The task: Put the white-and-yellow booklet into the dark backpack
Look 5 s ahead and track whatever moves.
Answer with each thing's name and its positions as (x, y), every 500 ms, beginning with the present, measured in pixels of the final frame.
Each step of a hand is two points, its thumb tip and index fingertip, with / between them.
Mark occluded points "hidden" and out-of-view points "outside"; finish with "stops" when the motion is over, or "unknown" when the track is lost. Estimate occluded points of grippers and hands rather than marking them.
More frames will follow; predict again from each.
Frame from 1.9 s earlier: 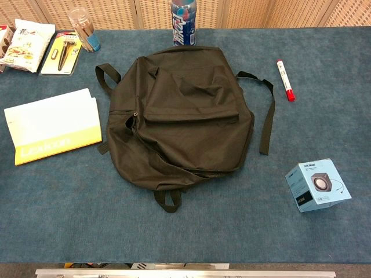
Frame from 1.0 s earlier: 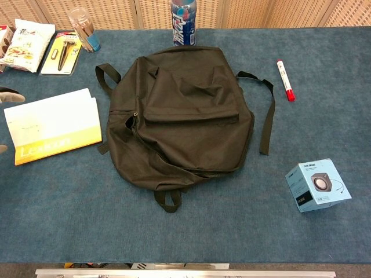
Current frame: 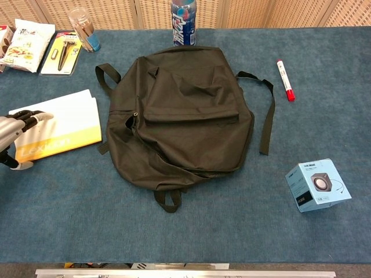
white-and-yellow booklet: (55, 126) (58, 118) (61, 115) (62, 114) (67, 107) (72, 100) (73, 92) (75, 88) (76, 87) (66, 81) (48, 73)
left robot hand: (32, 164)/(53, 116) (29, 150)/(46, 102) (30, 145)/(44, 97) (32, 143)/(47, 100) (38, 133)/(50, 99) (46, 120)/(55, 95) (52, 108)/(57, 92) (49, 102)/(51, 95) (49, 99)/(52, 96) (44, 94)/(46, 91) (22, 87)/(24, 82)

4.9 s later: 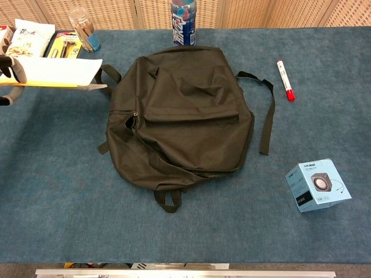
white-and-yellow booklet: (49, 73) (37, 73) (32, 78) (30, 83) (28, 85) (27, 85) (24, 83) (26, 81) (36, 85) (52, 92) (70, 99)
dark backpack: (179, 120) (179, 120) (179, 120) (179, 120) (179, 120) (178, 120) (178, 121) (177, 123) (175, 120) (169, 110) (160, 103)
left robot hand: (22, 87)/(24, 82) outside outside outside outside outside outside outside outside (6, 103)/(8, 97) (17, 104)/(19, 100)
right robot hand: outside (278, 137)/(255, 93) (245, 153)/(221, 112) (213, 171)/(187, 133) (204, 175)/(180, 137) (202, 159)/(182, 129) (199, 134)/(185, 119) (196, 96)/(187, 87) (190, 62)/(184, 51) (177, 38)/(171, 26) (160, 25)/(153, 12)

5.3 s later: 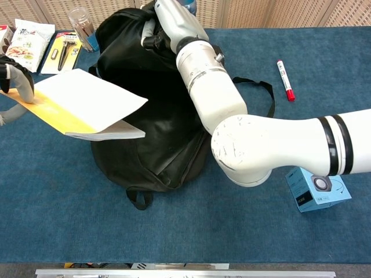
white-and-yellow booklet: (80, 104) (103, 108) (124, 104) (129, 91) (131, 93) (132, 103) (136, 102) (137, 100) (151, 105) (159, 110) (163, 109)
dark backpack: (154, 101) (145, 96) (143, 94) (141, 92) (135, 91) (133, 89) (134, 88) (133, 87) (136, 88) (139, 88) (140, 87)
left robot hand: (28, 106)/(30, 102) (50, 107)/(53, 104) (79, 104)/(82, 101) (92, 95)/(93, 91) (96, 97)/(98, 93) (102, 98)/(104, 94) (107, 98)/(110, 94) (107, 99)/(108, 95) (120, 103)/(122, 99) (128, 107)/(132, 104) (133, 107)/(137, 104)
right robot hand: (150, 21)/(144, 9) (141, 14)/(134, 2) (134, 13)/(128, 1) (134, 7)/(127, 0) (131, 4)/(125, 0) (128, 2)/(122, 0) (128, 2)/(122, 0) (128, 4)/(121, 0) (129, 5)/(121, 0) (127, 6)/(120, 0) (125, 8)/(118, 0)

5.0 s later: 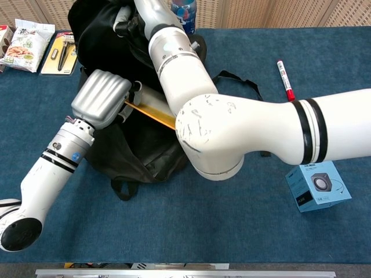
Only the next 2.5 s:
white-and-yellow booklet: (163, 109) (142, 113) (140, 119) (140, 119) (138, 118) hidden
dark backpack: (140, 87) (140, 90) (143, 92) (145, 94) (146, 113) (147, 112)
left robot hand: (133, 107)/(137, 104) (115, 121)/(129, 96) (96, 127)/(111, 86) (63, 136)/(77, 88) (46, 133)/(56, 83) (38, 125)/(46, 74)
right robot hand: (125, 8)/(118, 0) (131, 8)/(124, 0) (138, 5)/(131, 0) (142, 19)/(137, 5) (138, 88)/(131, 27) (187, 49)/(174, 8)

